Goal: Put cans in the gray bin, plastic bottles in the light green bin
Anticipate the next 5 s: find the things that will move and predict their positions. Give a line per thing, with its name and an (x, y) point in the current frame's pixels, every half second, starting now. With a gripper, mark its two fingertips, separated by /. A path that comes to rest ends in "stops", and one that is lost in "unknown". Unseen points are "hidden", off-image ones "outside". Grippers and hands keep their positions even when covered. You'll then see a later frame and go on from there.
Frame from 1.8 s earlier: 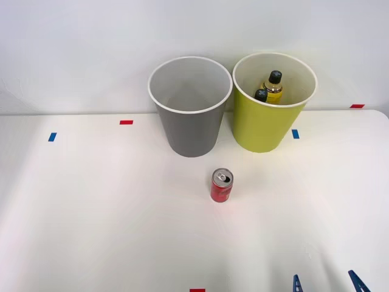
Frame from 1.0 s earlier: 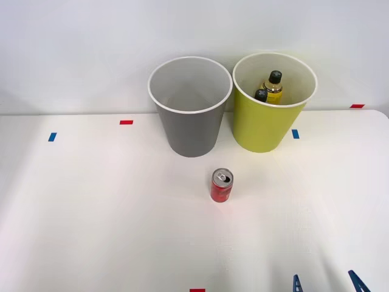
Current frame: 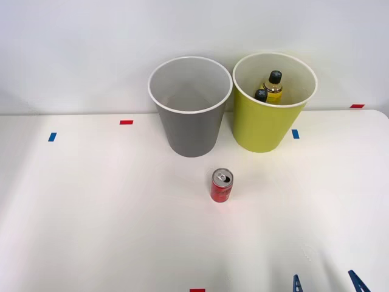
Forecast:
robot's right gripper: (299, 278)/(349, 274) (299, 278)/(349, 274) (299, 278)/(349, 274) (299, 278)/(349, 274) (292, 275)/(340, 271) (264, 250)/(309, 240) (230, 221)/(270, 208) (211, 206)/(248, 193) (201, 184)/(237, 172) (198, 179)/(234, 167) (199, 180)/(234, 168)

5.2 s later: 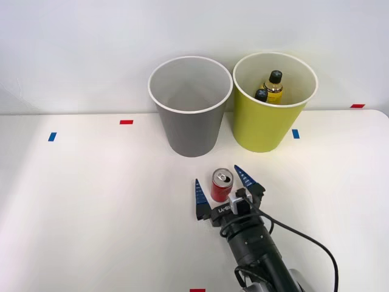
red soda can: (222, 186) (221, 185) (228, 182) (236, 178) (233, 144) (227, 87) (210, 67) (194, 49) (190, 75) (191, 113) hidden
robot's right gripper: (199, 180)/(234, 168) (213, 175)/(220, 172) (219, 173)/(222, 172) (230, 166)/(232, 165) (224, 126)/(227, 125) (219, 68)/(222, 67) (195, 31)/(198, 31) (184, 29)/(187, 28) (170, 34)/(198, 28) (180, 43)/(222, 33) (230, 92)/(274, 79)

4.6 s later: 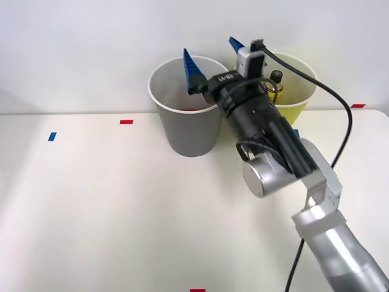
robot's right gripper: (190, 54)/(232, 43) (239, 102)/(284, 88) (284, 159)/(331, 148) (302, 198)/(350, 193) (305, 212)/(353, 210) (304, 220)/(350, 219) (298, 256)/(350, 249) (293, 279)/(345, 273) (291, 280)/(341, 273) stops

